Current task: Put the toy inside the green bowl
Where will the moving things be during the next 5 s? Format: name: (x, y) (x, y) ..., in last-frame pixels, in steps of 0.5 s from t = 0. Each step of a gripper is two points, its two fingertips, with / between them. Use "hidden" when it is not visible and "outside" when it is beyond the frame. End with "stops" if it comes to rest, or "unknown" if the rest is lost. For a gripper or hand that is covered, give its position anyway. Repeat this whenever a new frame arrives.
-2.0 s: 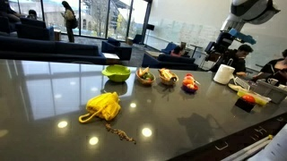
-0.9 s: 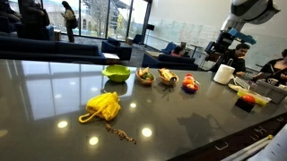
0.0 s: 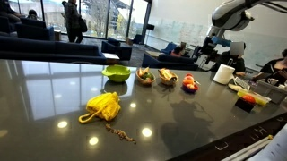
gripper: (206, 65)/(195, 63) (204, 63)/(194, 61) (204, 63)/(194, 61) (204, 63)/(194, 61) (203, 64)/(193, 62) (203, 69)/(194, 68) (202, 71)/(193, 70) (202, 71)/(193, 70) (200, 71)/(191, 70) (192, 73)/(182, 72) (197, 74)/(188, 74)

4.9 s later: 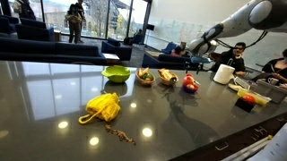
pink toy doll: (189, 82) (189, 82) (189, 82) (189, 82) (189, 83) (189, 82) (189, 81) (188, 77) (185, 72) (178, 70) (170, 68)
gripper: (196, 74)/(187, 73) (199, 78)/(189, 77) (196, 81)/(187, 79) (194, 83)/(184, 82) (191, 84)/(185, 83) (190, 82)/(188, 82) (191, 80)/(189, 80) (191, 75)/(189, 75) (188, 71)/(186, 71) (182, 68)/(180, 68) (175, 68)/(173, 68)

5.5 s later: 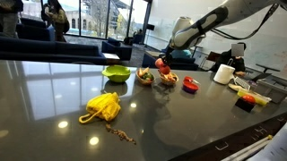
pink toy doll: (163, 67) (157, 67) (150, 66) (142, 64) (137, 62) (132, 60) (126, 59) (122, 60) (120, 65) (118, 70) (118, 70)
gripper: (167, 67)/(165, 67) (160, 66)/(159, 66) (154, 65)/(152, 66) (146, 63)/(144, 64) (140, 61)/(139, 62) (136, 60)/(134, 60) (130, 59)/(129, 60) (127, 59)/(125, 59) (124, 58)/(123, 59) (126, 57)/(120, 59) (134, 53)/(125, 55)

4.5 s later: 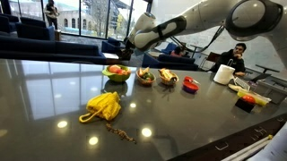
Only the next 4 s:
gripper: (126, 57)/(120, 59) (135, 53)/(126, 55) (151, 56)/(142, 57) (167, 64)/(158, 65) (186, 74)/(176, 74) (197, 81)/(187, 81) (202, 83)/(191, 83) (204, 89)/(194, 89) (208, 91)/(197, 90)

